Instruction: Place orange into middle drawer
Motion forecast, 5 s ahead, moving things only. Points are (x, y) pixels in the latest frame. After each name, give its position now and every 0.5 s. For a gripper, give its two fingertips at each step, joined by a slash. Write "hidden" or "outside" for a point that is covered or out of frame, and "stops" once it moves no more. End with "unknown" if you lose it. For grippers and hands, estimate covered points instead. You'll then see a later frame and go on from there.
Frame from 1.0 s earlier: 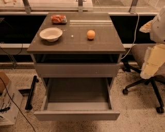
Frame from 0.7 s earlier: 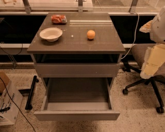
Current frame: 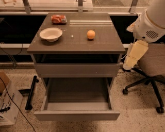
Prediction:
robot gripper: (126, 68)/(127, 29) (120, 66)/(123, 28) (103, 59)/(109, 26) (92, 52)/(100, 25) (87, 45)/(95, 23) (86, 46)/(95, 24) (85, 46)/(95, 27) (84, 44)/(94, 28) (85, 41)/(91, 32) (86, 38)/(90, 32) (86, 36)/(89, 30)

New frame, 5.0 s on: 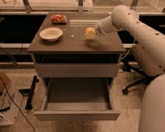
orange: (89, 32) (93, 35) (96, 50) (98, 66) (96, 76) (97, 79) (95, 82) (94, 88) (94, 96) (94, 101) (93, 103)
robot gripper: (86, 36)/(89, 30) (89, 40)/(92, 33) (92, 55)/(95, 48) (93, 71)/(96, 64) (92, 80)/(95, 74) (93, 83)/(95, 77) (92, 85)/(94, 80) (91, 91)/(93, 87) (91, 99)/(93, 95) (91, 104)/(93, 100) (90, 105)/(92, 101)

